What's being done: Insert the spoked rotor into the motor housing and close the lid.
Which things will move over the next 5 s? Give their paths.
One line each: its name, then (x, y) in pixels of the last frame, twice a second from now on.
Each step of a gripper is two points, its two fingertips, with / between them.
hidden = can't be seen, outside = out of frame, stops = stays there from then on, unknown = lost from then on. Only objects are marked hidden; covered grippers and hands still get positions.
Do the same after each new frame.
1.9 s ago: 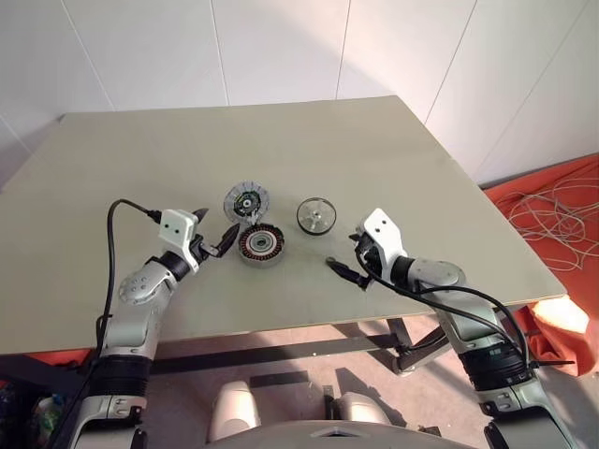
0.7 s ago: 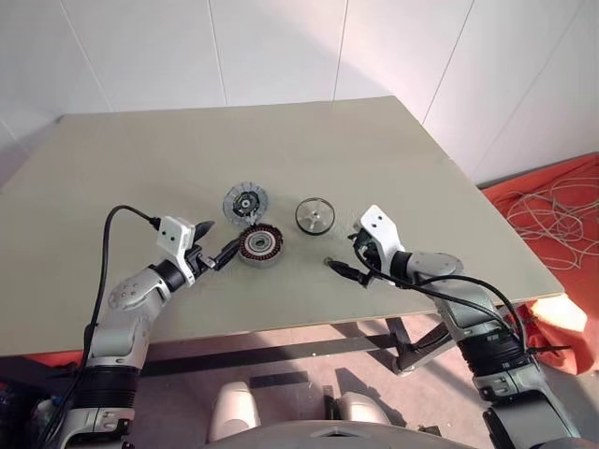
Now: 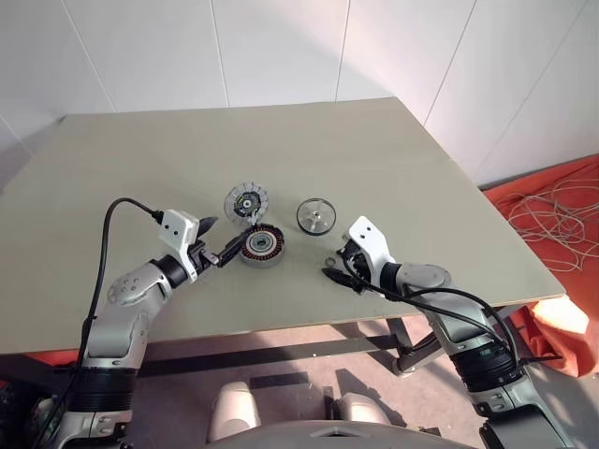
small metal ring: (330, 262) (331, 260) (336, 253) (321, 229) (285, 221) (264, 231) (260, 240) stops
left gripper: (218, 217)/(249, 232) (219, 218)/(248, 233) (217, 221)/(246, 236) (214, 227)/(241, 243) (215, 222)/(245, 237) (212, 222)/(243, 236) (206, 226)/(236, 240) (204, 230)/(233, 243) stops
right gripper: (321, 269)/(337, 251) (328, 264)/(334, 255) (332, 258)/(338, 250) (318, 234)/(323, 226) (282, 226)/(287, 218) (260, 234)/(266, 226) (256, 242)/(262, 235) (255, 245)/(262, 238) (255, 246)/(261, 239) (252, 251)/(264, 236) (246, 254)/(269, 225)

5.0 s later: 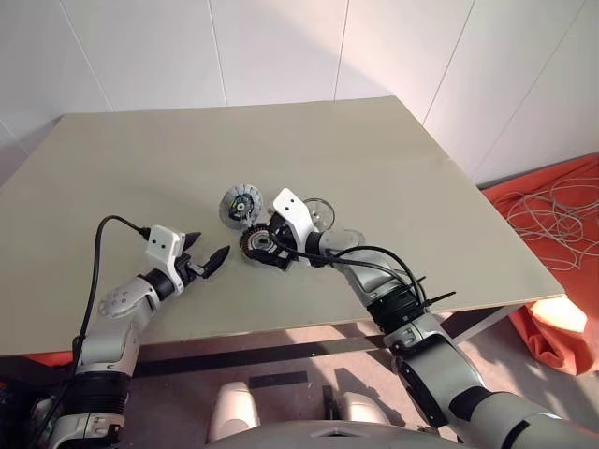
right gripper: (246, 254)/(269, 225) (248, 245)/(266, 215) (252, 236)/(261, 221) (252, 232)/(257, 227) (255, 244)/(259, 238) (256, 241)/(260, 236) (257, 238)/(261, 233) (269, 222)/(274, 215) (301, 216)/(314, 202) (333, 211)/(355, 188) (323, 220)/(343, 206)

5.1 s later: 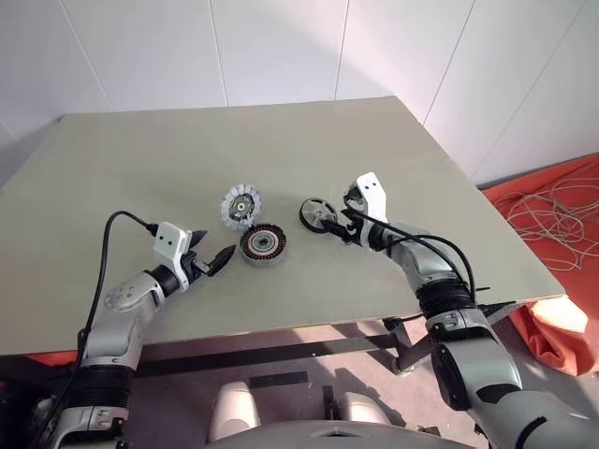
spoked rotor: (318, 216) (311, 215) (311, 216) (309, 216) (310, 216) (309, 214) (308, 214) (308, 212) (309, 202) (306, 181) (280, 205)
right gripper: (320, 222)/(341, 210) (309, 220)/(328, 211) (318, 208)/(333, 211) (321, 201)/(329, 211) (314, 205)/(325, 221) (299, 208)/(310, 222) (302, 211)/(308, 220) (311, 214)/(314, 219) (317, 203)/(319, 207) (317, 184)/(319, 189) (293, 206)/(295, 212)

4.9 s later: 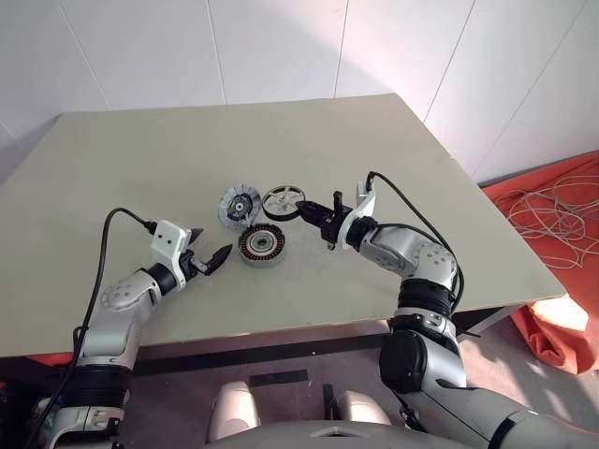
spoked rotor: (284, 203) (268, 215) (252, 226) (251, 229) (252, 231) (256, 231) (260, 232) (263, 238) stops
right gripper: (296, 204)/(299, 210) (280, 215)/(283, 220) (264, 225)/(267, 231) (261, 226)/(264, 233) (263, 227)/(265, 234) (266, 226)/(269, 233) (269, 224)/(272, 235) (268, 213)/(278, 242) (279, 203)/(285, 211) (279, 213)/(289, 209) (252, 222)/(261, 218)

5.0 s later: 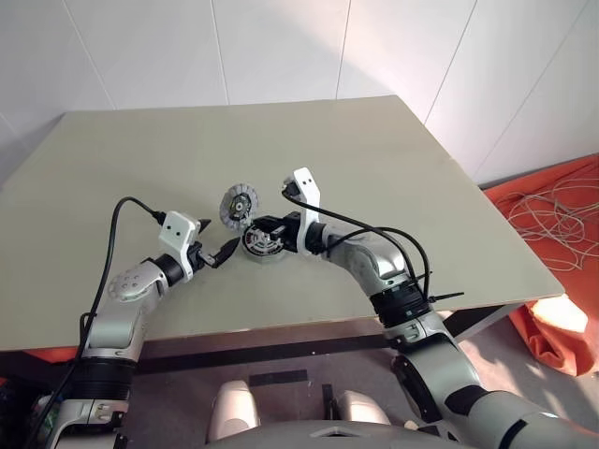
right gripper: (252, 222)/(261, 218) (259, 231)/(268, 228) (260, 230)/(268, 227) (266, 225)/(274, 221) (276, 214)/(282, 210) (290, 230)/(288, 209) (299, 244)/(289, 208) (296, 250)/(284, 219) (291, 254)/(278, 226) (285, 251)/(276, 231) (280, 245)/(277, 238)

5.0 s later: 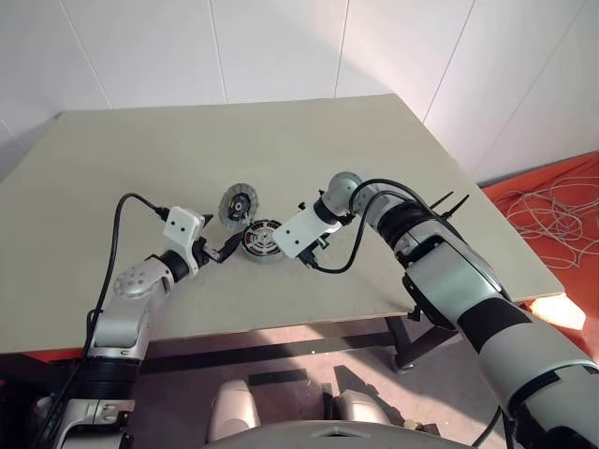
spoked rotor: (265, 239) (262, 235) (263, 230) (273, 229) (288, 237) (289, 243) stops
motor housing with copper coils: (265, 242) (262, 238) (264, 233) (274, 232) (289, 239) (290, 246) (289, 247) stops
round gray motor lid: (239, 207) (242, 198) (256, 192) (273, 189) (290, 196) (299, 202) (302, 204) hidden (303, 207) stops
right gripper: (280, 245)/(277, 238) (275, 243)/(272, 236) (274, 241)/(271, 234) (284, 240)/(280, 232) (297, 251)/(293, 244) (294, 263)/(289, 254) (275, 268)/(269, 243) (269, 261)/(254, 224) (299, 257)/(285, 232) (303, 257)/(293, 234) (305, 257)/(297, 236)

